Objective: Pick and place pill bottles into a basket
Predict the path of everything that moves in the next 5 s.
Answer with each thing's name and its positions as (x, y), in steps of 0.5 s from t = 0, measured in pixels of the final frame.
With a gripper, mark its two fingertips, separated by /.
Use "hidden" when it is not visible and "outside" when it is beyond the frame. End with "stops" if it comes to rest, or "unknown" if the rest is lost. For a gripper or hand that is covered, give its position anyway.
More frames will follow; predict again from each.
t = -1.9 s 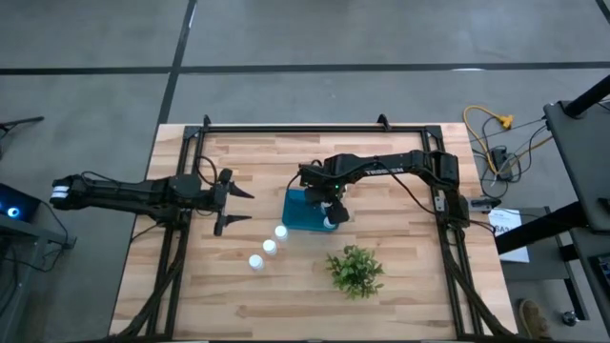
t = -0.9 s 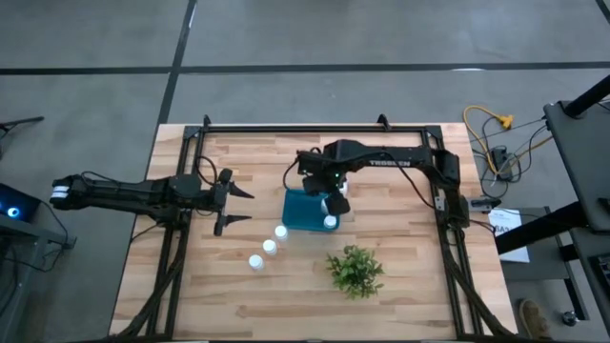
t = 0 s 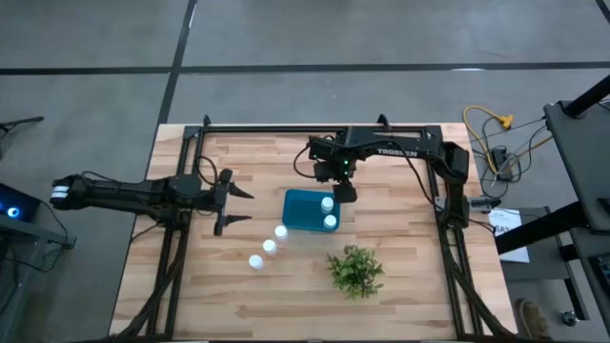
robot's right gripper: (338, 191)/(336, 180) (338, 191)/(336, 180) (336, 188)/(336, 173) (342, 188)/(342, 172) (340, 186)/(340, 171) (340, 183)/(341, 168) (340, 186)/(341, 172) (341, 191)/(341, 177) stops

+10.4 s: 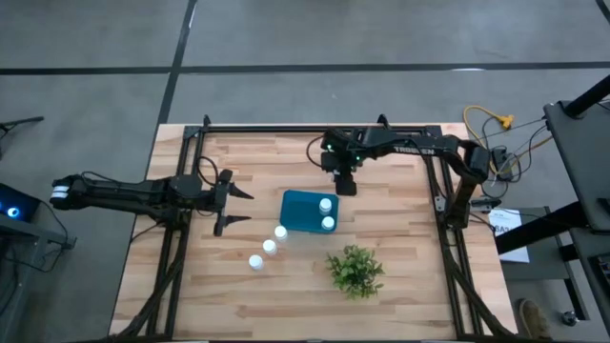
white pill bottle: (336, 176) (327, 180) (317, 189) (312, 197) (309, 206) stops
robot's right gripper: (334, 180)/(334, 171) (324, 186)/(322, 177) (315, 194)/(314, 185) (309, 201)/(307, 192) (308, 210)/(306, 201) (310, 211)/(308, 203) (309, 208)/(307, 199) stops

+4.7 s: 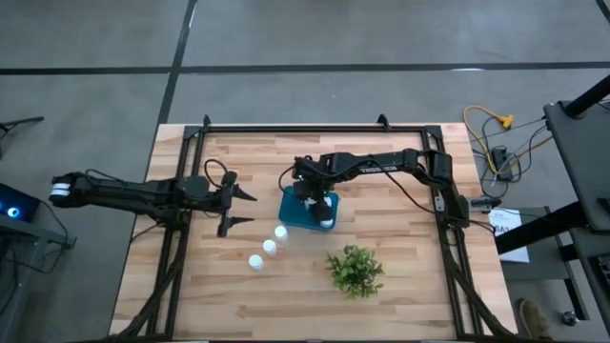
robot's right gripper: (309, 210)/(306, 197) (308, 208)/(305, 197) (304, 204)/(301, 193) (299, 188)/(296, 176) (304, 176)/(302, 163) (321, 176)/(320, 162) (332, 182)/(332, 169) (331, 184)/(332, 172) (337, 183)/(338, 173) (367, 187)/(366, 178) (380, 203)/(377, 195)

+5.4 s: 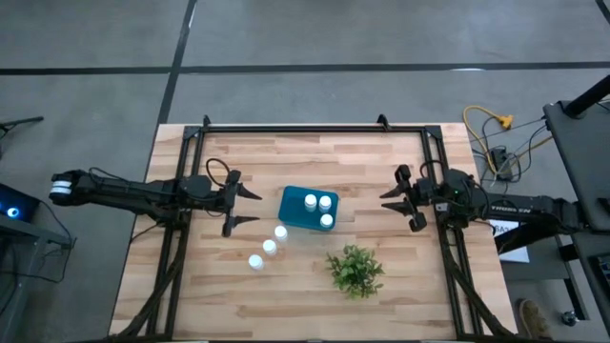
robot's left gripper: (262, 199)/(259, 217) (262, 199)/(259, 217) (262, 199)/(259, 217) (262, 199)/(259, 217) (262, 199)/(259, 217) (262, 199)/(259, 217) (262, 199)/(259, 217) (263, 197)/(261, 215) (265, 195)/(263, 213) (280, 198)/(276, 218) (277, 200)/(272, 222)

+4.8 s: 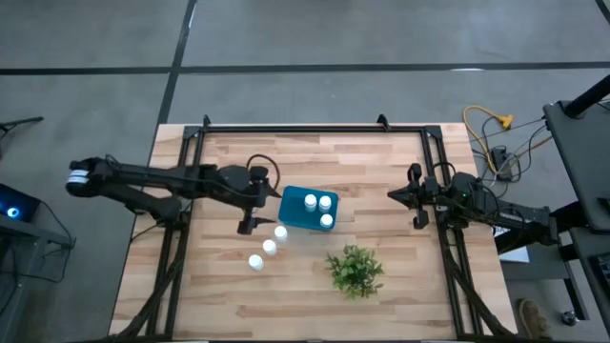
robot's left gripper: (281, 198)/(275, 220) (271, 211)/(265, 232) (263, 230)/(257, 251) (257, 238)/(253, 259) (257, 243)/(252, 264) (258, 248)/(255, 269) (260, 248)/(255, 270) stops

